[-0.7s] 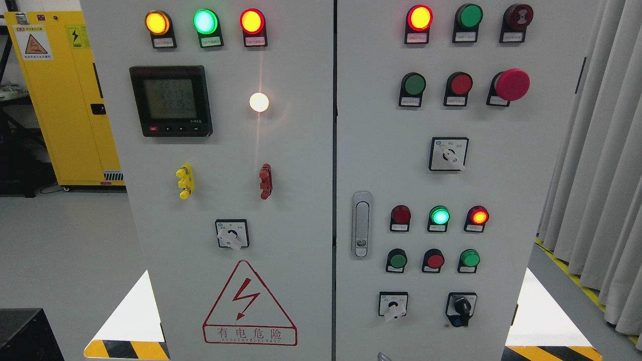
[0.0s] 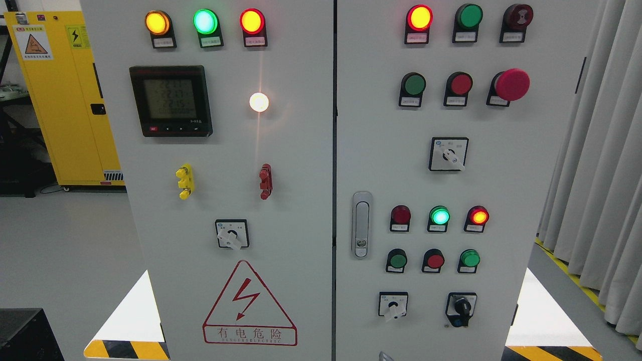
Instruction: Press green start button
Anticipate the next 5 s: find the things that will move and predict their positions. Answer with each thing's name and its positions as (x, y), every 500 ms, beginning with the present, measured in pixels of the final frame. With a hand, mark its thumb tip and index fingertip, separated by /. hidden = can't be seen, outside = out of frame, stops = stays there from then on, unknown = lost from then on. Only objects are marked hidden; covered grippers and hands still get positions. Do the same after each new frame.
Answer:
robot hand: (373, 360)/(381, 353) (373, 360)/(380, 347) (375, 360)/(383, 330) (378, 360)/(389, 308) (382, 347)/(389, 291) (384, 330)/(388, 277) (386, 321)/(390, 270) (389, 315)/(394, 266) (393, 312)/(396, 264) (396, 310)/(399, 264) (396, 308)/(399, 263)

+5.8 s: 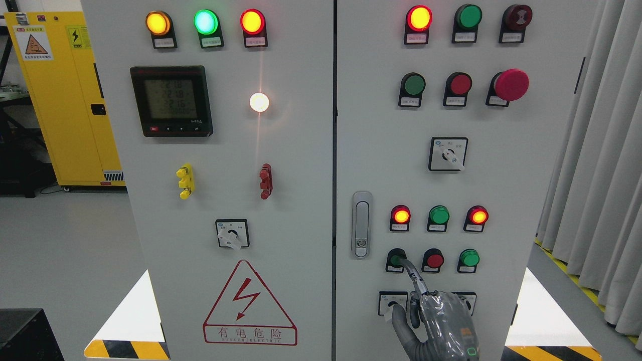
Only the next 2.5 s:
robot hand: (396, 305)/(399, 261) (397, 306)/(400, 262) (398, 307)/(401, 261) (397, 312)/(399, 265) (398, 328)/(409, 277) (398, 333)/(411, 281)

